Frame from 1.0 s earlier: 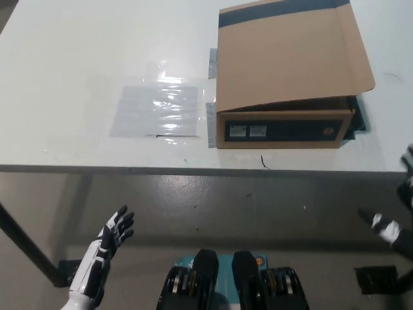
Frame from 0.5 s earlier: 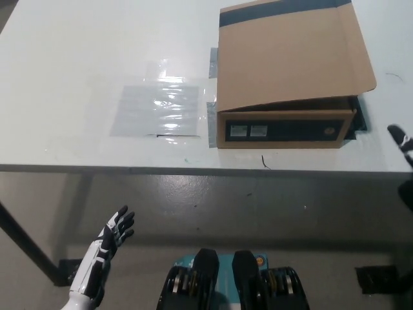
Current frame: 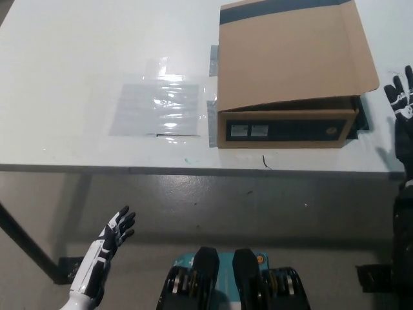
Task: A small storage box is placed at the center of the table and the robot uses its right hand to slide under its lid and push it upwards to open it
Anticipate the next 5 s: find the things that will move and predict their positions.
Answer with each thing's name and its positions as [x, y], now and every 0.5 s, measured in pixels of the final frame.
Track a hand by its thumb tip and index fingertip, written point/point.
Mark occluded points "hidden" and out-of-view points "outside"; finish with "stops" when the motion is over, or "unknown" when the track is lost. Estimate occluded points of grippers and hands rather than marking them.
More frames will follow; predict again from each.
brown cardboard box lid: [293, 51] [292, 51] [292, 51] [289, 48] [289, 42] [288, 38] [273, 34] [209, 37] [142, 46] stops
left robot hand: [108, 227]/[128, 207] [108, 227]/[128, 207] [108, 227]/[129, 207] [111, 225]/[132, 205] [113, 223]/[134, 204] [113, 223]/[134, 204] [114, 223]/[134, 204] [115, 223]/[136, 204] [116, 223]/[137, 204] stops
right robot hand: [387, 87]/[408, 67] [380, 79]/[404, 57] [363, 85]/[393, 67] [363, 73]/[390, 54] [361, 61]/[388, 38] [337, 58]/[363, 36] [291, 47]/[319, 29] [217, 55]/[248, 27] [138, 96]/[166, 43] [128, 78]/[152, 29] [189, 77]/[214, 28]

